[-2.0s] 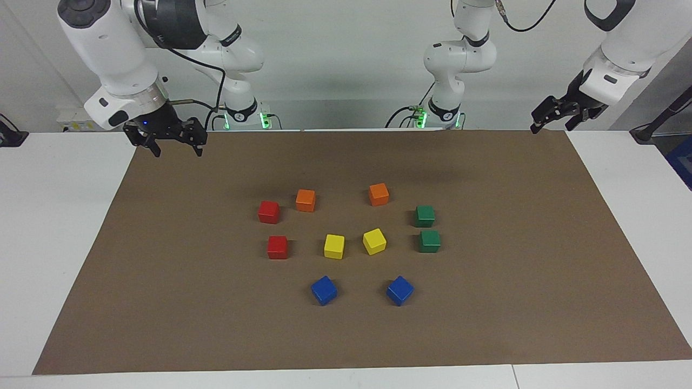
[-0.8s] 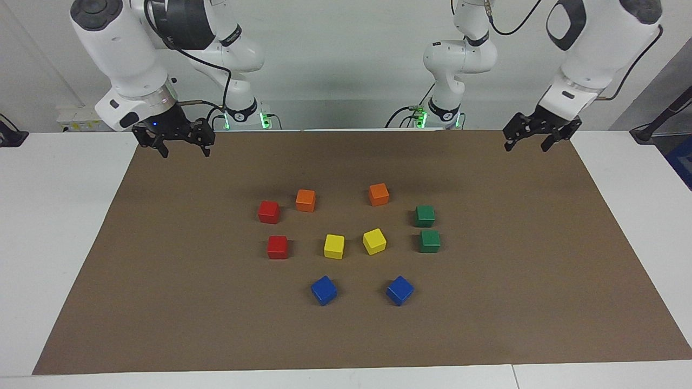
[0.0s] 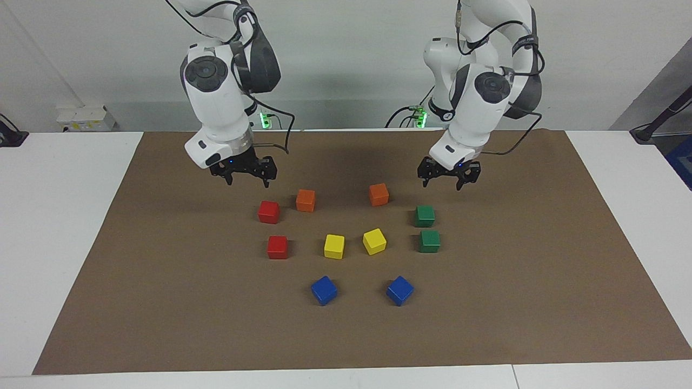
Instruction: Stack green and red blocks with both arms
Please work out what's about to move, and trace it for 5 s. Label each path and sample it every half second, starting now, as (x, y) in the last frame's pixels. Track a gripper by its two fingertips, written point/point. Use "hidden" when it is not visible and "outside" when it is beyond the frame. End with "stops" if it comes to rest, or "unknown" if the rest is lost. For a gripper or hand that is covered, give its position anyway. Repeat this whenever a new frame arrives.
red cube: (269, 212) (269, 212) (269, 212) (269, 212) (269, 212) (260, 215) (214, 228) (198, 246) stops
green cube: (425, 216) (425, 216) (425, 216) (425, 216) (425, 216) (423, 216) (429, 215) (480, 193) (528, 179) (535, 184) (532, 188)
robot's left gripper: (427, 185)/(458, 188) (416, 201)/(445, 203) (412, 209)/(440, 211) (408, 215)/(436, 218) (408, 217)/(435, 220) (412, 219)/(429, 220) (417, 218)/(433, 219) (468, 192)/(485, 192) (524, 175)/(540, 176) (524, 186)/(539, 186) (521, 191)/(536, 191)
robot's right gripper: (231, 182)/(265, 184) (240, 198)/(272, 200) (245, 202)/(275, 204) (251, 206)/(280, 207) (253, 209)/(281, 211) (259, 215)/(277, 216) (202, 230)/(220, 229) (190, 248)/(208, 247) (194, 250)/(212, 248) (182, 247)/(214, 243) (201, 216)/(239, 213)

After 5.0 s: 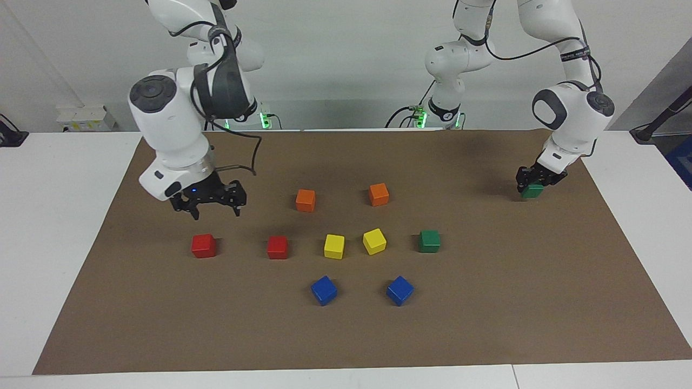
red cube: (278, 247) (278, 247) (278, 247) (278, 247) (275, 247) (246, 236) (207, 232) (194, 233) stops
green cube: (429, 241) (429, 241) (429, 241) (429, 241) (429, 241) (429, 241) (429, 241) (429, 241) (427, 241) (431, 241) (488, 206)
robot's left gripper: (521, 191)/(536, 191) (520, 194)/(535, 194) (520, 195)/(536, 195) (534, 187)/(565, 189) (479, 199)/(511, 201) (436, 220)/(468, 223) (413, 233)/(443, 237) (412, 236)/(441, 239) (411, 238)/(435, 241) (418, 239)/(436, 241) (470, 206)/(488, 207)
robot's right gripper: (198, 217)/(236, 214) (268, 232)/(302, 231) (257, 248)/(290, 248) (259, 250)/(290, 250) (266, 248)/(286, 248) (246, 237)/(265, 237) (191, 230)/(211, 229) (187, 233)/(206, 231) (186, 237)/(205, 235) stops

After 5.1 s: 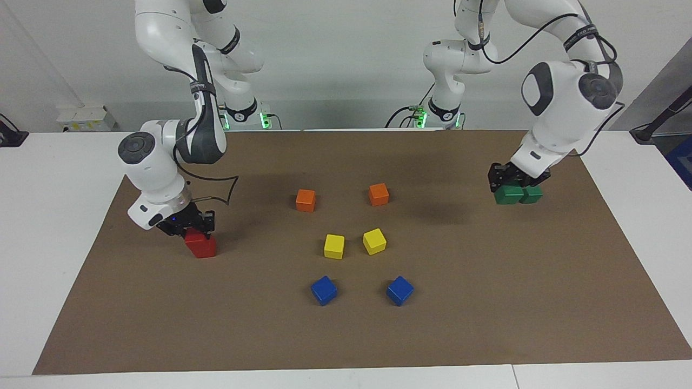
green cube: (508, 193) (527, 186) (545, 180) (543, 183) stops
robot's left gripper: (493, 191)/(511, 191) (542, 170)/(558, 170) (531, 179)/(547, 179) (529, 183)/(545, 182) (528, 184)/(544, 184) (528, 187)/(543, 186) (523, 185)/(549, 185) (544, 169)/(573, 169) (553, 137)/(585, 135) (538, 132)/(571, 129) (538, 133)/(572, 131)
robot's right gripper: (188, 239)/(207, 237) (186, 239)/(208, 237) (171, 234)/(206, 231) (148, 175)/(189, 172) (148, 135)/(189, 131) (148, 132)/(189, 128) (141, 135)/(182, 132) stops

